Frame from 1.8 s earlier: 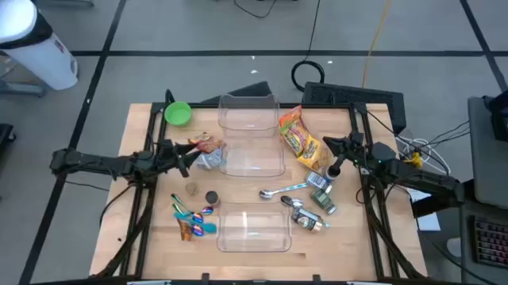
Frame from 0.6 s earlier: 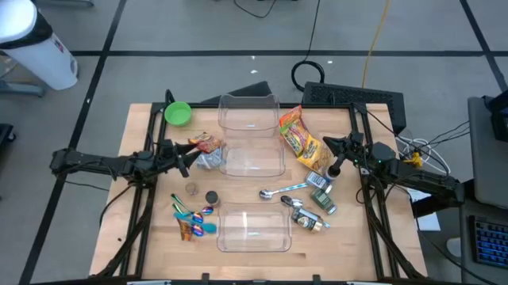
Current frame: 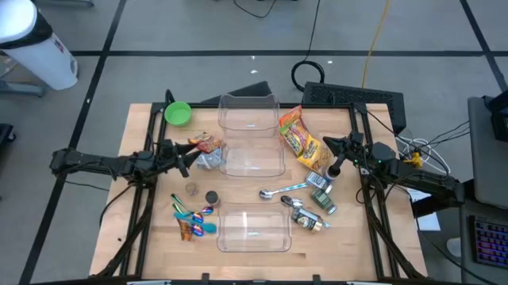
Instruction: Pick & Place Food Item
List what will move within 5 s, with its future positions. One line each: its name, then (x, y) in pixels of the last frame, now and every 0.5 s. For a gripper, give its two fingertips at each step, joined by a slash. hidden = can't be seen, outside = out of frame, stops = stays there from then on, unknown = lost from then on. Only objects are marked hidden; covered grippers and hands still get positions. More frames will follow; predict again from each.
robot's left gripper: (198, 145)/(202, 152) (198, 145)/(202, 152) (198, 145)/(202, 152) (198, 145)/(202, 152) (192, 133)/(192, 135) (194, 119)/(196, 124) (230, 115)/(235, 120) (247, 103)/(253, 107) (235, 107)/(241, 113) (201, 132)/(207, 139) (197, 142)/(203, 152)
robot's right gripper: (322, 141)/(322, 141) (322, 141)/(322, 141) (322, 140)/(322, 140) (324, 136)/(324, 136) (334, 126)/(334, 126) (329, 119)/(329, 119) (311, 120)/(311, 120) (308, 123)/(308, 123) (307, 131)/(306, 127) (306, 130)/(307, 124) (309, 121)/(310, 118)

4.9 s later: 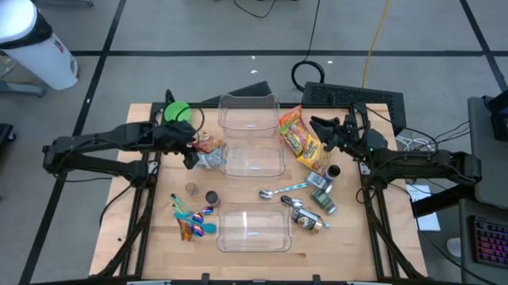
blue snack bag: (208, 159) (208, 159) (208, 159) (208, 158) (213, 155) (224, 148) (233, 147) (240, 152) (246, 156) (250, 155) (251, 151)
robot's left gripper: (197, 140)/(203, 149) (200, 149)/(204, 159) (204, 151)/(207, 161) (205, 156)/(206, 157) (197, 145)/(197, 145) (214, 134)/(214, 134) (233, 147)/(233, 147) (235, 148)/(235, 148) (242, 149)/(242, 149) (242, 149)/(242, 149) (243, 141)/(243, 146)
robot's right gripper: (310, 121)/(311, 117) (303, 126)/(304, 123) (298, 128)/(299, 126) (296, 129)/(298, 127) (297, 129)/(298, 127) (289, 128)/(290, 123) (258, 143)/(260, 135) (248, 150)/(250, 143) (247, 150)/(249, 143) (248, 147)/(248, 146) (248, 143)/(248, 143)

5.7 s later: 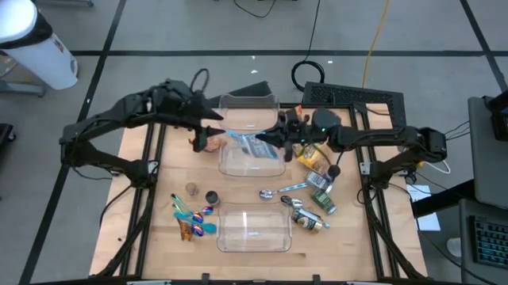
blue snack bag: (253, 145) (262, 147) (266, 149) (271, 150) (271, 146) (273, 146) (273, 147) (253, 150) (248, 147) (251, 150) (253, 141)
robot's left gripper: (223, 118)/(225, 130) (225, 123)/(224, 136) (241, 131)/(238, 143) (251, 139)/(247, 152) (251, 141)/(247, 153) (257, 142)/(254, 154) (256, 147)/(256, 148) (251, 147)/(251, 147) (249, 137)/(249, 137) (259, 146)/(260, 146) (259, 139)/(259, 139)
robot's right gripper: (257, 135)/(257, 135) (270, 135)/(270, 135) (275, 135)/(275, 135) (275, 135)/(275, 135) (276, 132)/(276, 132) (276, 131)/(276, 131) (274, 131)/(274, 131) (274, 125)/(272, 123) (283, 113)/(276, 105) (278, 128)/(273, 118) (274, 109)/(277, 106)

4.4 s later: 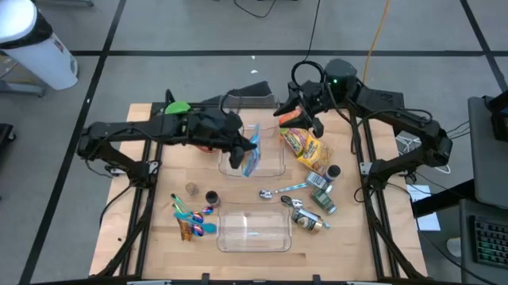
blue snack bag: (251, 151) (253, 143) (254, 135) (252, 132) (251, 134) (252, 135) (252, 136) (255, 138) (256, 147) (256, 154) (259, 148)
robot's left gripper: (256, 145)/(256, 145) (260, 141)/(260, 141) (254, 127)/(254, 127) (246, 117)/(246, 117) (249, 122)/(249, 122) (248, 119)/(248, 119) (248, 120)/(248, 120) (251, 118)/(251, 118) (247, 131)/(247, 131) (250, 144)/(250, 144) (252, 140)/(252, 140)
robot's right gripper: (279, 126)/(274, 116) (274, 113)/(275, 107) (271, 106)/(275, 106) (258, 112)/(262, 116) (256, 118)/(260, 122) (256, 121)/(260, 125) (257, 122)/(259, 124) (256, 123)/(257, 125) (256, 118)/(258, 121) (262, 133)/(261, 130) (262, 140)/(262, 134)

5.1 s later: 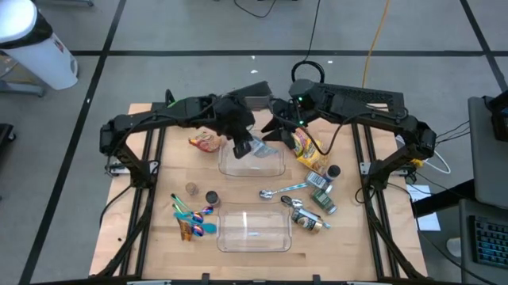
blue snack bag: (260, 146) (260, 136) (258, 114) (258, 105) (259, 99) (265, 106) (266, 108) (266, 109) (265, 108) (265, 104) (262, 113)
robot's left gripper: (254, 139)/(254, 139) (255, 129)/(255, 129) (246, 103)/(246, 103) (242, 83)/(242, 83) (245, 85)/(245, 85) (255, 92)/(255, 92) (261, 102)/(261, 102) (261, 103)/(261, 103) (259, 100)/(259, 101) (252, 95)/(253, 96) (243, 95)/(247, 102)
robot's right gripper: (262, 139)/(261, 132) (272, 121)/(272, 112) (270, 112)/(271, 112) (265, 98)/(267, 106) (270, 103)/(266, 111) (273, 101)/(268, 109) (273, 102)/(267, 110) (269, 104)/(267, 108) (267, 105)/(267, 106) (268, 99)/(268, 99) (263, 106)/(263, 106)

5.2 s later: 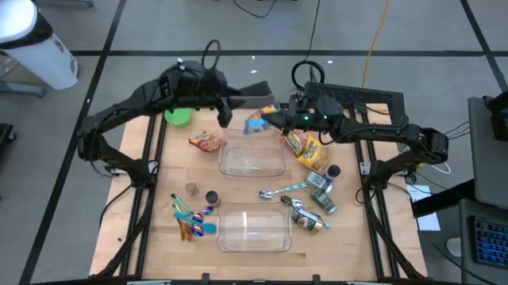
blue snack bag: (260, 120) (267, 148) (269, 157) (268, 156) (270, 155) (272, 156) (273, 157) stops
robot's left gripper: (241, 93)/(246, 102) (237, 90)/(239, 97) (239, 106)/(240, 112) (241, 110)/(240, 115) stops
robot's right gripper: (262, 116)/(262, 116) (268, 148)/(268, 148) (272, 157)/(272, 157) (267, 151)/(267, 151) (270, 154)/(270, 154) (272, 153)/(272, 153) (275, 153)/(275, 153) stops

